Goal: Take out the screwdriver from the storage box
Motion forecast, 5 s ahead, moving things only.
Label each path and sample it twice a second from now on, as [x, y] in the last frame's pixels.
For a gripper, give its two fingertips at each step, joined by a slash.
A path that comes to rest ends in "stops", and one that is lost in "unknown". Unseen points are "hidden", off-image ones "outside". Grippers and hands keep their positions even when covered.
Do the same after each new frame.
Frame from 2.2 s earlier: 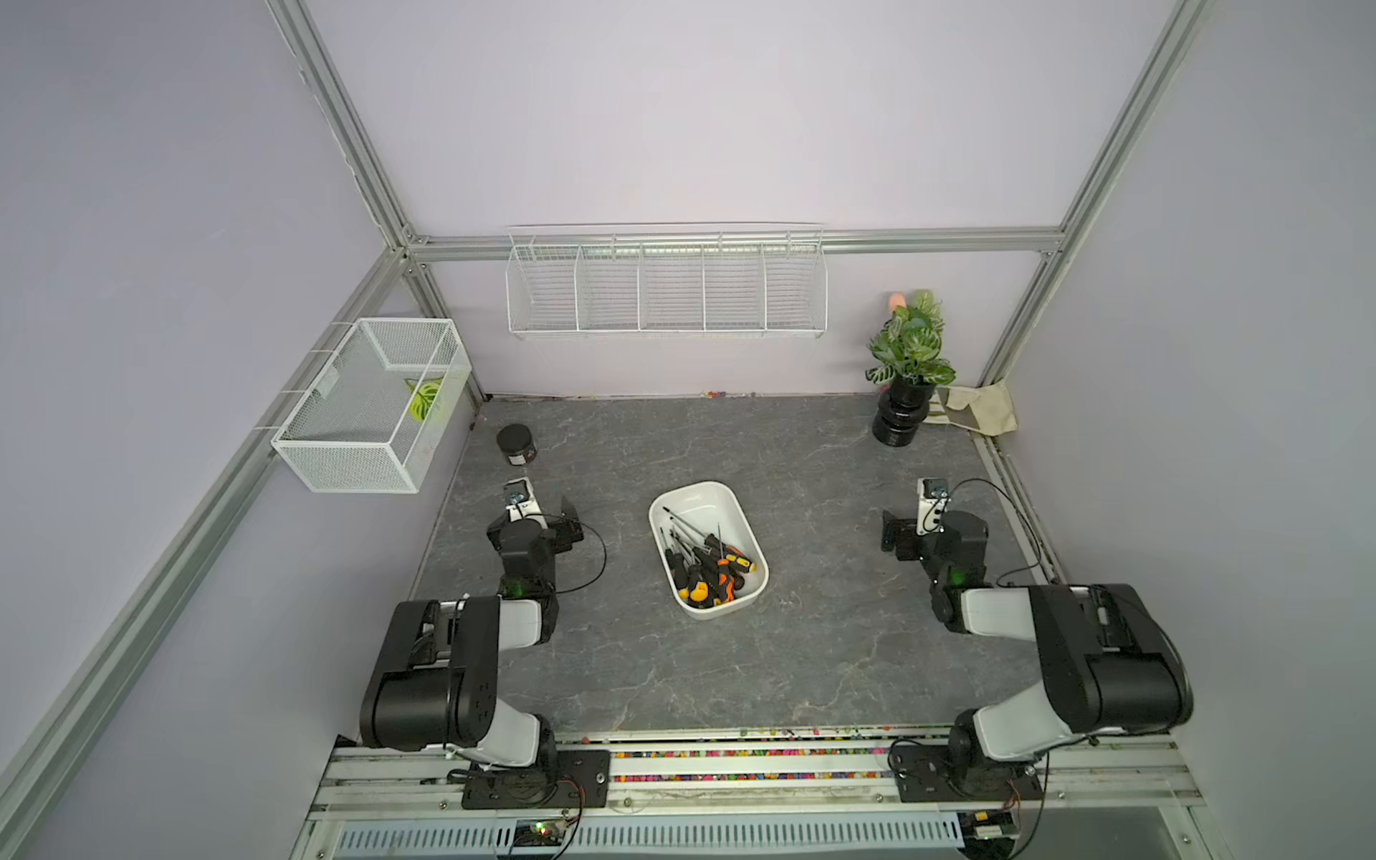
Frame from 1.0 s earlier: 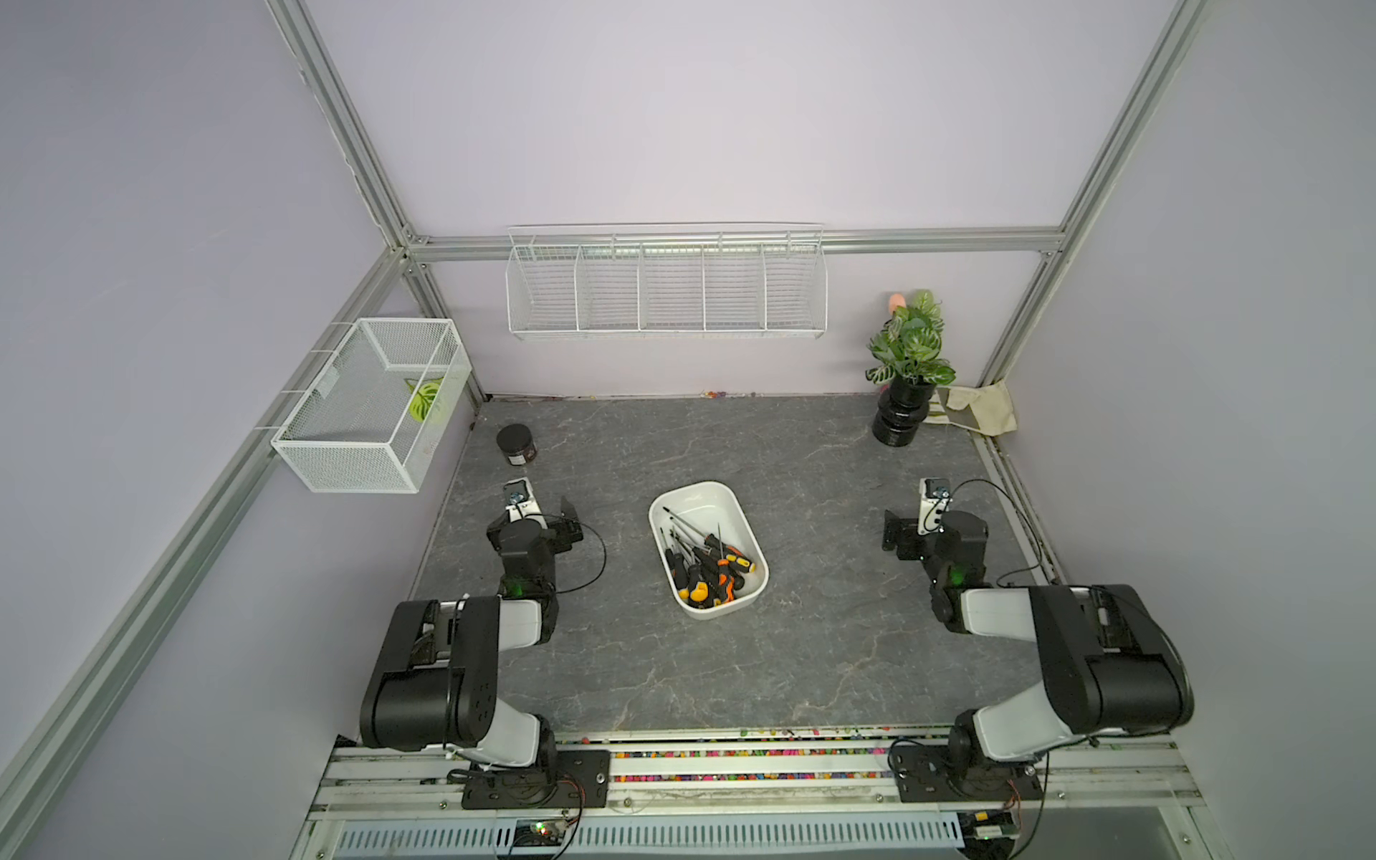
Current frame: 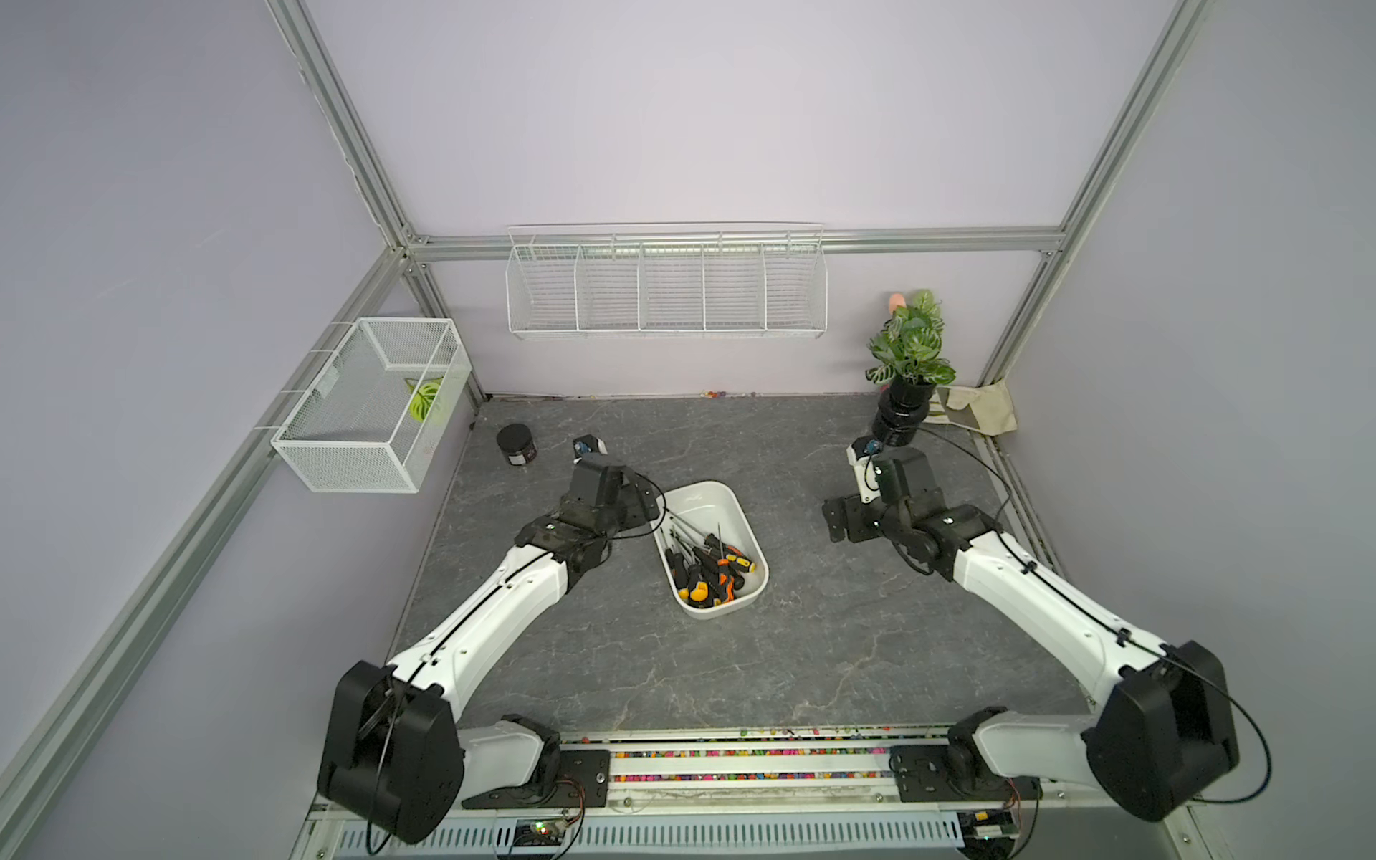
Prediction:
left gripper: [602, 492]/[649, 486] [645, 529]/[675, 529] [648, 536]/[677, 532] [652, 540]/[673, 536] [650, 543]/[662, 541] [654, 549]/[664, 546] stops
right gripper: [832, 540]/[826, 503] [813, 563]/[800, 527] [809, 565]/[794, 531] [798, 567]/[781, 533] [758, 586]/[739, 555] [742, 593]/[724, 567] [731, 597]/[714, 574] [717, 603]/[700, 580] [719, 598]/[703, 579] [716, 597]/[707, 583] [717, 596]/[717, 583]

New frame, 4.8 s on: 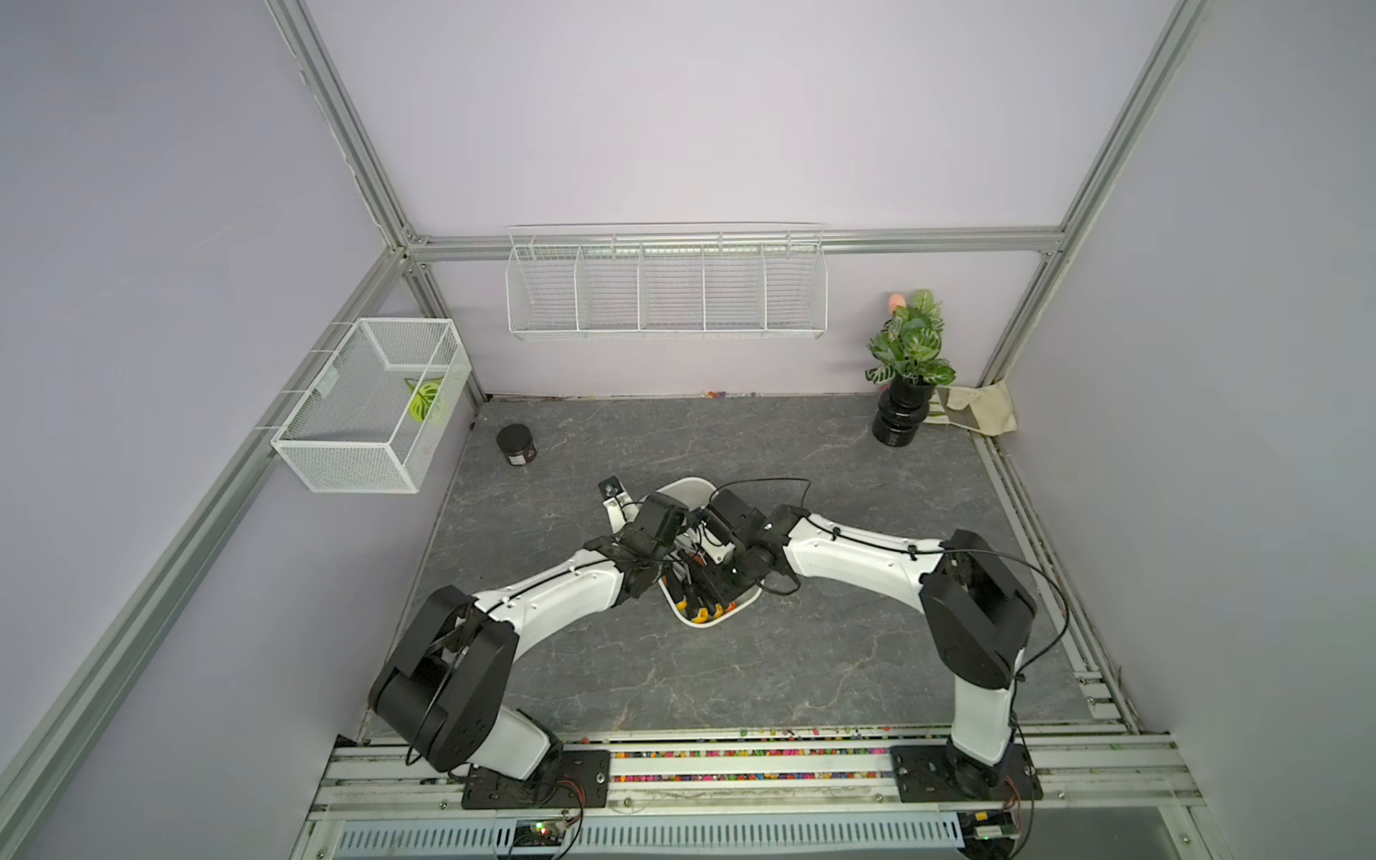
short orange and black screwdriver: [716, 587] [722, 583] [738, 577] [770, 574] [770, 578] [764, 567] stops
right gripper: [716, 596]/[714, 583] [721, 594]/[724, 581] [736, 586]/[743, 576] [768, 584]/[774, 574] [766, 586]/[774, 578] [759, 574]/[768, 567] stops

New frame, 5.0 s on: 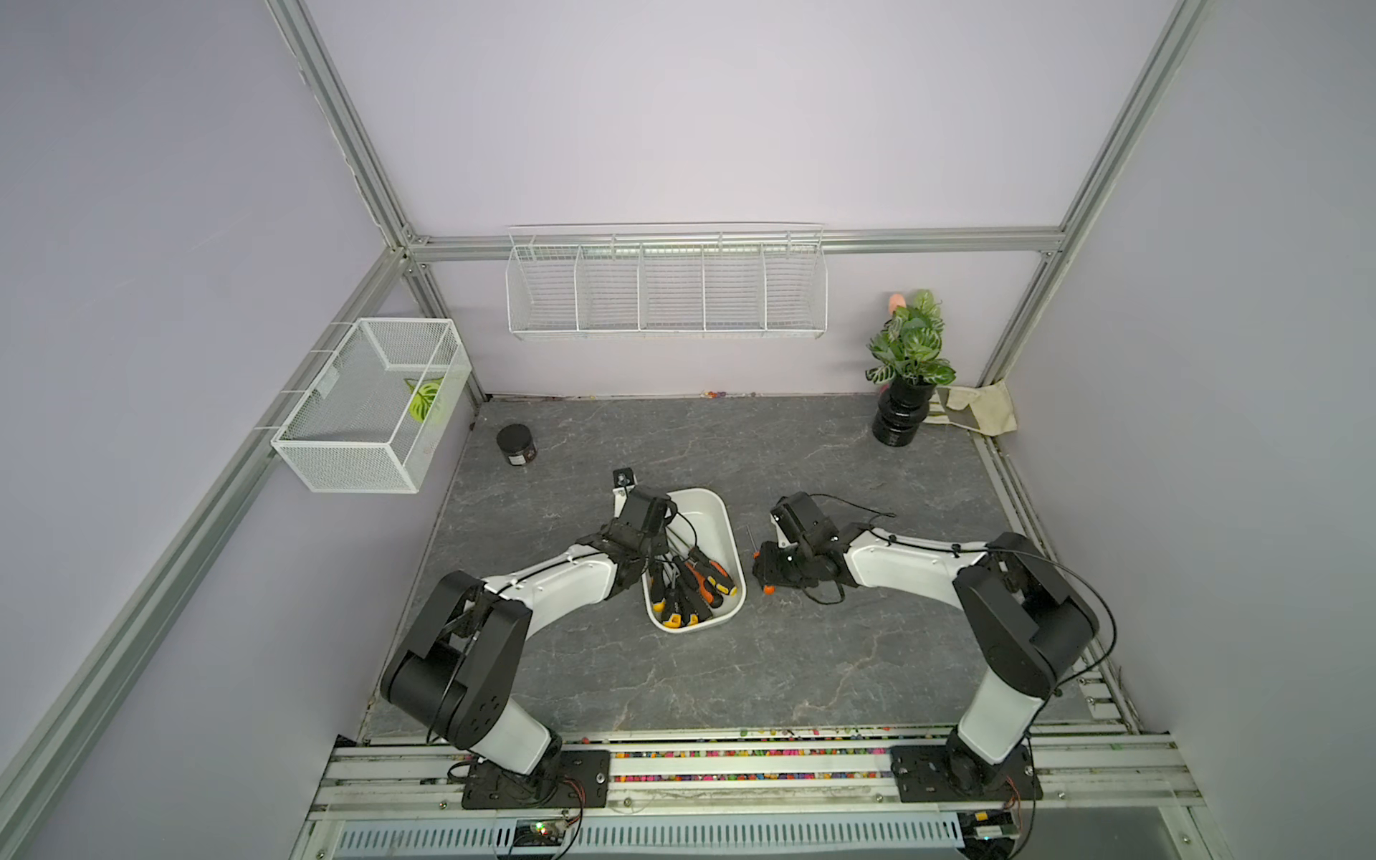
right gripper: [759, 580]/[765, 561] [755, 571]/[760, 548] [748, 585]/[735, 559] [744, 596]/[724, 572] [727, 593]/[707, 572] [720, 591]/[705, 570] [720, 596]/[712, 576] [718, 592]/[717, 578] [717, 587]/[719, 575] [715, 581]/[720, 571] [734, 570]/[740, 561]

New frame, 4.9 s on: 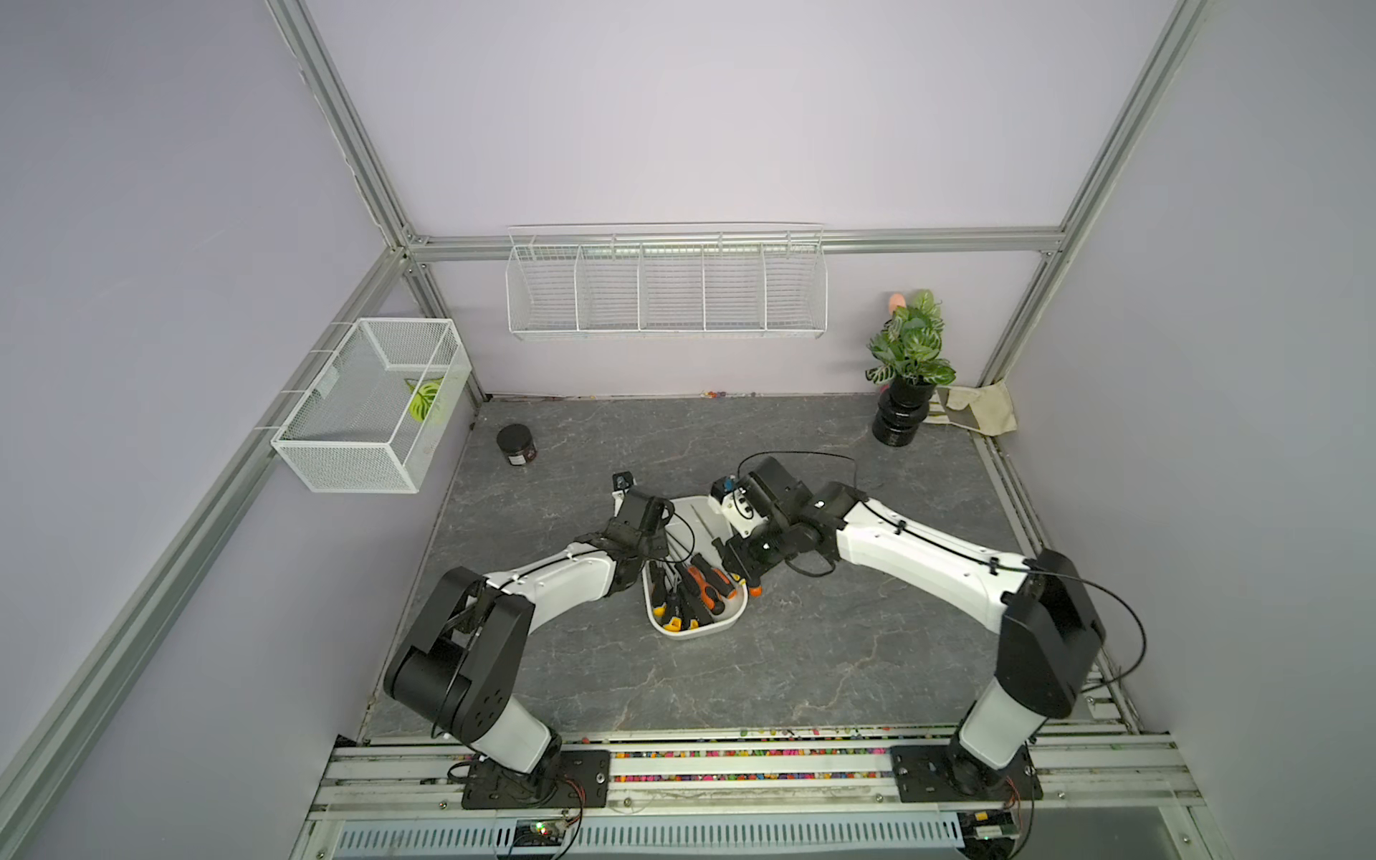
yellow and black screwdriver: [725, 557] [762, 556] [780, 554] [774, 553] stops
left gripper: [641, 561]/[651, 561] [641, 561]/[651, 561] [641, 561]/[651, 561] [641, 561]/[651, 561] [641, 561]/[651, 561] [641, 561]/[652, 561] [642, 561]/[653, 561] [643, 558]/[654, 558] [643, 553]/[654, 553] [641, 543]/[651, 543] [639, 532]/[650, 532]
right gripper: [727, 570]/[733, 561] [762, 571]/[769, 562] [777, 571]/[787, 562] [769, 570]/[780, 561] stops

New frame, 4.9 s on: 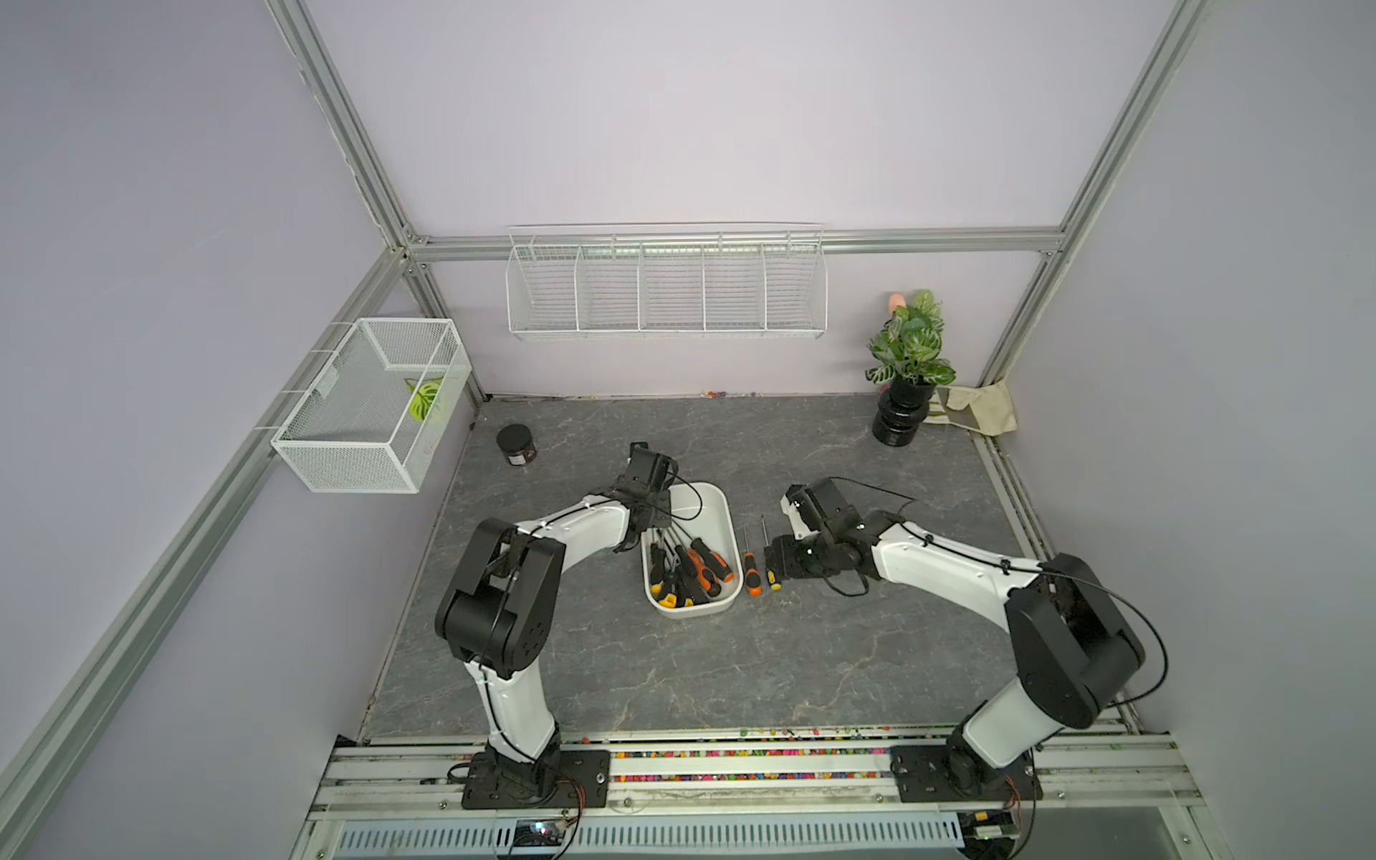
long black and orange screwdriver: [699, 548] [704, 543] [690, 545] [694, 553] [700, 556] [704, 558] [705, 559] [704, 557] [708, 551] [720, 543] [799, 543]
right gripper: [768, 574]/[778, 555] [768, 578]/[773, 555] [747, 571]/[737, 548] [716, 577]/[700, 553] [707, 577]/[692, 553] [705, 574]/[691, 551] [703, 573]/[689, 550] [700, 572]/[695, 554] [708, 568]/[712, 555] [722, 562]/[728, 551] [796, 558]/[806, 549]

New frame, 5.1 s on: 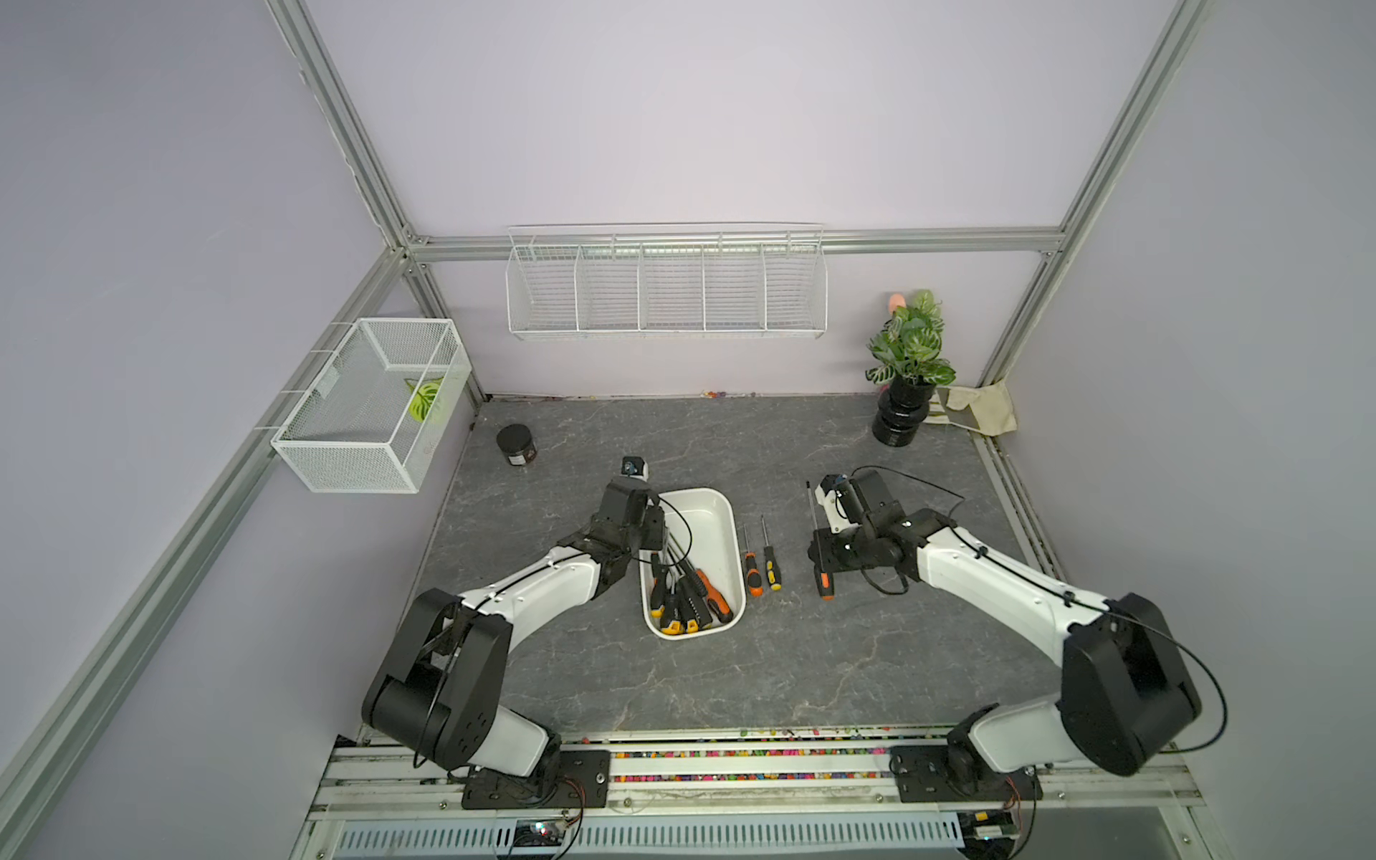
long black and orange screwdriver: [819, 550] [802, 553] [796, 555] stops
right gripper: [815, 563]/[826, 555] [798, 561]/[808, 555] [791, 560]/[802, 554] [785, 559]/[796, 553] [785, 559]/[795, 553] [783, 559]/[793, 546] [785, 559]/[791, 540] [766, 559]/[762, 536] [731, 575]/[720, 552] [699, 592]/[682, 568] [698, 584]/[682, 560]

